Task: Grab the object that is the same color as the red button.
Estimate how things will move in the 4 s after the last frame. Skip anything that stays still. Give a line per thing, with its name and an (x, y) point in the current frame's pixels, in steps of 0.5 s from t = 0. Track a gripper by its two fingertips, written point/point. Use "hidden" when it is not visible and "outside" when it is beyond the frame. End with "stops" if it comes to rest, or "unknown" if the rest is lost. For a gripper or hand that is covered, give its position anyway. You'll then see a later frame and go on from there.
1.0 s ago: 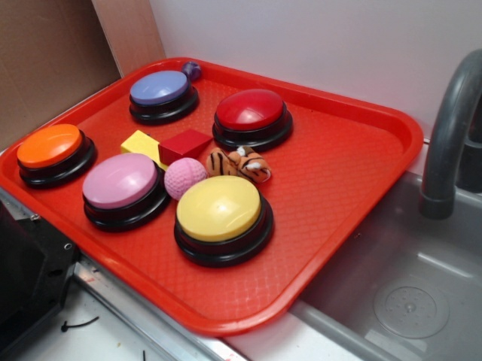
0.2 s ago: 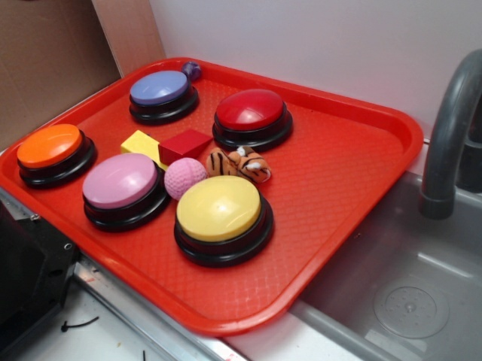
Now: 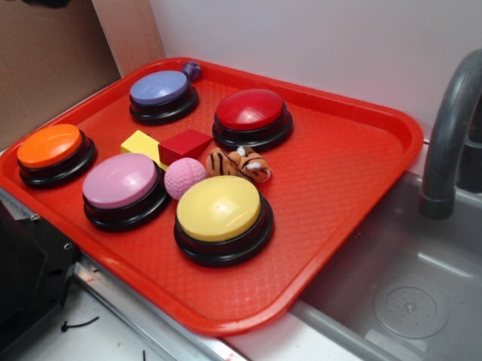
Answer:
red wedge block: (183, 147) (183, 147) (183, 147) (183, 147) (183, 147) (182, 148) (178, 129) (173, 106) (170, 92)
robot's right gripper: outside (65, 33)/(113, 39) (111, 65)/(163, 73) (131, 90)/(182, 102) (148, 131)/(197, 145) (160, 149)/(208, 166) (168, 154)/(205, 167) (161, 152)/(197, 164) (149, 52)/(187, 55)

